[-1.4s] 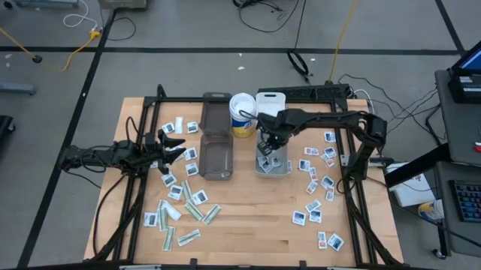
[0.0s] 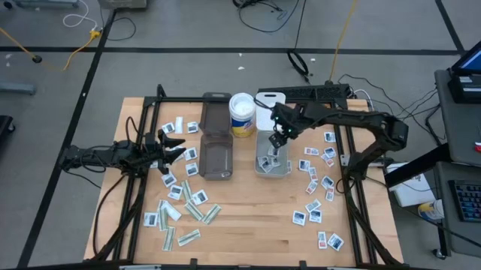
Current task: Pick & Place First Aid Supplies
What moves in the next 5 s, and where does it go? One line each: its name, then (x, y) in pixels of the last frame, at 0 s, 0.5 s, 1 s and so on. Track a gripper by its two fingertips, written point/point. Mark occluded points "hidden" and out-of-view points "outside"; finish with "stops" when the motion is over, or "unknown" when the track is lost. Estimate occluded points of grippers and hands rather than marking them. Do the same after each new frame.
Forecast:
blue and white wipe packet: (330, 137) (330, 137) (330, 137) (330, 137) (330, 137) (329, 137) (329, 137) (324, 132) (320, 128) hidden hidden
robot's right gripper: (277, 138)/(285, 133) (288, 136)/(297, 132) (304, 130)/(314, 129) (317, 128)/(327, 129) (322, 135)/(332, 136) (321, 135)/(329, 136) (325, 136)/(325, 136) (326, 129)/(327, 129) (315, 129)/(315, 129) (296, 134)/(296, 134) (281, 143)/(281, 143)

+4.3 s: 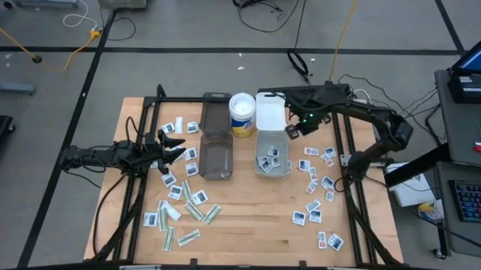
robot's right gripper: (304, 132)/(304, 132) (284, 140)/(284, 140) (276, 151)/(276, 151) (274, 157)/(276, 155) (271, 160)/(277, 152) (277, 152)/(282, 145) (288, 147)/(295, 143) (304, 146)/(313, 146) (316, 146)/(325, 148) (321, 146)/(329, 149) (322, 145)/(329, 148)

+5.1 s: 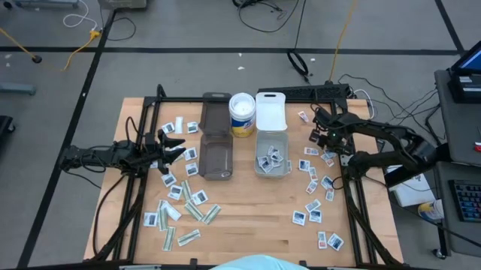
blue and white wipe packet: (330, 152) (329, 149) (329, 139) (315, 137) hidden hidden hidden hidden (269, 158) stops
robot's right gripper: (323, 146)/(328, 148) (323, 144)/(324, 144) (326, 136)/(326, 136) (315, 133)/(315, 133) (291, 138)/(291, 138) (274, 153)/(274, 153) (268, 158)/(268, 158) (265, 161)/(268, 157) (268, 158)/(273, 150) (282, 157)/(289, 151) (301, 156)/(308, 152)

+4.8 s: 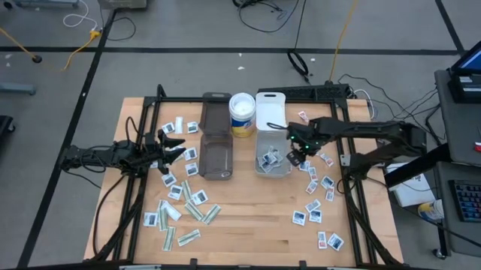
blue and white wipe packet: (304, 165) (304, 165) (304, 165) (304, 165) (304, 158) (304, 154) (291, 157) (276, 161) (273, 164) stops
robot's right gripper: (296, 157)/(303, 152) (302, 160)/(309, 156) (300, 163)/(307, 159) (302, 161)/(303, 160) (303, 152)/(303, 152) (305, 147)/(305, 147) (283, 148)/(283, 148) (272, 153)/(272, 153) (269, 157)/(271, 155) (266, 160)/(273, 151) (276, 155)/(284, 148)

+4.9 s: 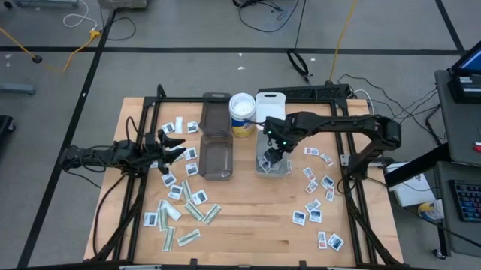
robot's right gripper: (272, 156)/(280, 149) (294, 163)/(302, 155) (313, 171)/(319, 164) (318, 177)/(325, 170) (320, 180)/(326, 172) (322, 183)/(327, 175) (324, 179)/(324, 179) (327, 177)/(327, 177) (326, 168)/(326, 168) (323, 166)/(325, 165) (319, 157)/(329, 155)

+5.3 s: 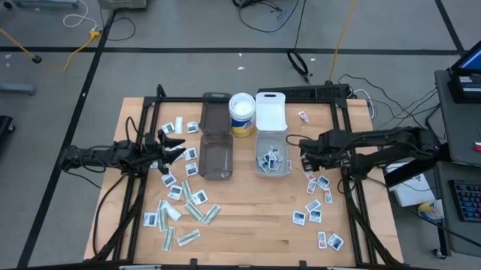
blue and white wipe packet: (323, 181) (323, 181) (321, 178) (320, 172) (320, 166) (318, 157) hidden hidden (271, 158) stops
robot's right gripper: (316, 168)/(325, 166) (317, 176)/(326, 174) (319, 176)/(320, 175) (322, 173)/(322, 173) (318, 162)/(318, 162) (316, 155)/(316, 155) (284, 146)/(284, 146) (271, 148)/(271, 148) (269, 155)/(269, 155) (264, 160)/(272, 156) (273, 161)/(280, 152)

